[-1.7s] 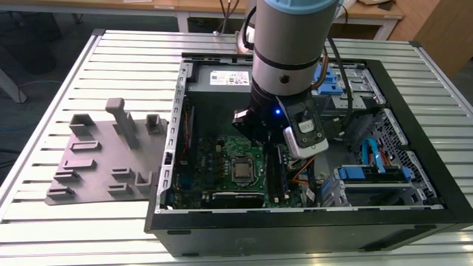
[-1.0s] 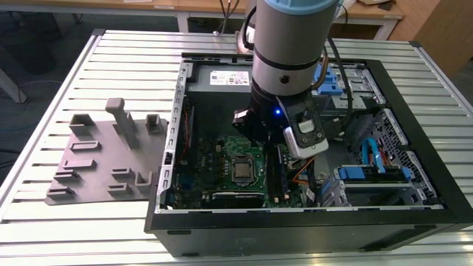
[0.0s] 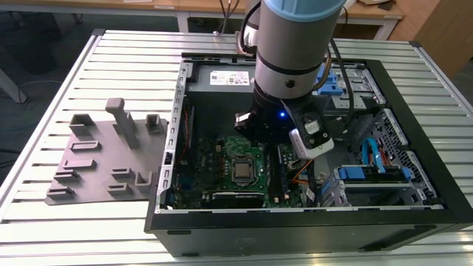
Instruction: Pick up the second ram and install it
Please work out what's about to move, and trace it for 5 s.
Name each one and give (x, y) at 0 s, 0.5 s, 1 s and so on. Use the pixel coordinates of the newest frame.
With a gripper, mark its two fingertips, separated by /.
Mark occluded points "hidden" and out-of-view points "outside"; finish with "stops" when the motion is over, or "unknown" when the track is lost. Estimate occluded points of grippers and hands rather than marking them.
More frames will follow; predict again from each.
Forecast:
gripper: (270, 151)/(269, 151) (272, 151)/(271, 151) (272, 152)/(271, 152) (272, 153)/(271, 153) (271, 154)/(271, 154) (271, 155)/(270, 155) (271, 156)/(270, 156) (271, 158)/(270, 158) (272, 159)/(271, 159) stops

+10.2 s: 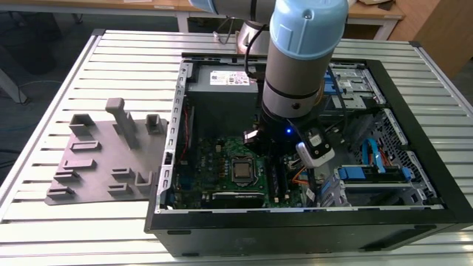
gripper: (273, 162)/(273, 162) (273, 162)/(273, 162) (273, 162)/(272, 162) (272, 163)/(272, 163) (272, 163)/(272, 163) (272, 163)/(272, 163) (274, 163)/(270, 163) (276, 159)/(271, 159) (275, 152)/(275, 152) stops

